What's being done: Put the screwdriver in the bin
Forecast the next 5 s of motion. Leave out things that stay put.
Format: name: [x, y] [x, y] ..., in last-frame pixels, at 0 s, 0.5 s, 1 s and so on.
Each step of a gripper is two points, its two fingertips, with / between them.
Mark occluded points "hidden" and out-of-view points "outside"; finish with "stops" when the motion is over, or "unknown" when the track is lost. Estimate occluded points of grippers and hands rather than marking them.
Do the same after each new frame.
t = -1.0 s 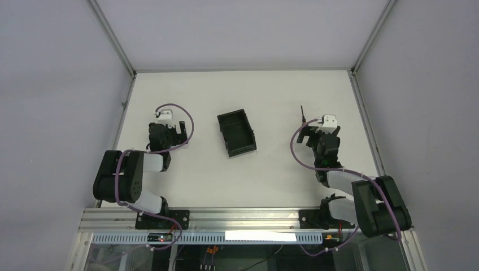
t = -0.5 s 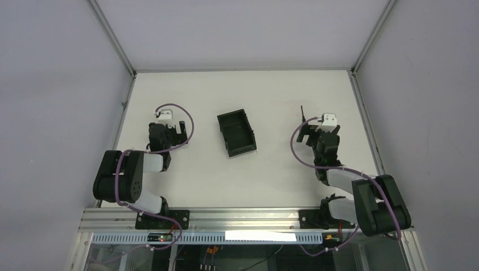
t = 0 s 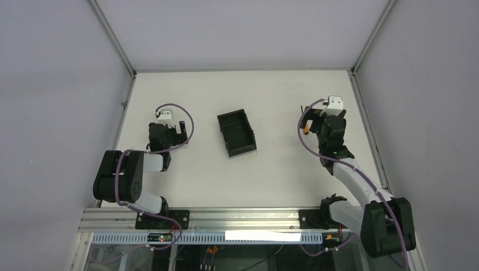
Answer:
orange-handled screwdriver: [304, 121] [304, 121] [304, 121] [304, 121] [304, 121] [304, 121] [304, 121] [309, 101] [316, 69] [274, 74] [237, 85]
right gripper: [302, 127]/[332, 129] [310, 101]/[341, 103] [314, 80]/[348, 83] [302, 85]/[332, 86] [296, 109]/[320, 109] [298, 122]/[313, 122] [302, 124]/[308, 123] [307, 105]/[313, 105] [314, 75]/[320, 75] [273, 80]/[279, 79] [237, 91]/[242, 88]

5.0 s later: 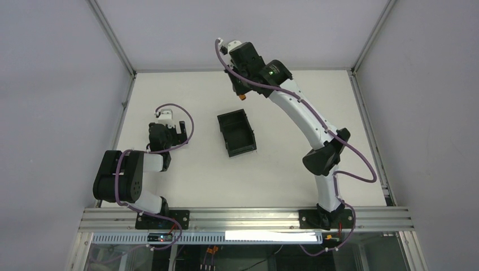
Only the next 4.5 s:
orange-handled screwdriver: [236, 85] [231, 105] [233, 125] [237, 133] [237, 134] stops
right gripper: [236, 91]/[241, 88] [232, 111]/[237, 108] [233, 130]/[238, 126] [236, 137]/[241, 132] [235, 137]/[244, 130] [233, 135]/[249, 125] [231, 122]/[251, 110] [228, 109]/[252, 95] [249, 97]/[276, 86] [285, 85]/[315, 81]

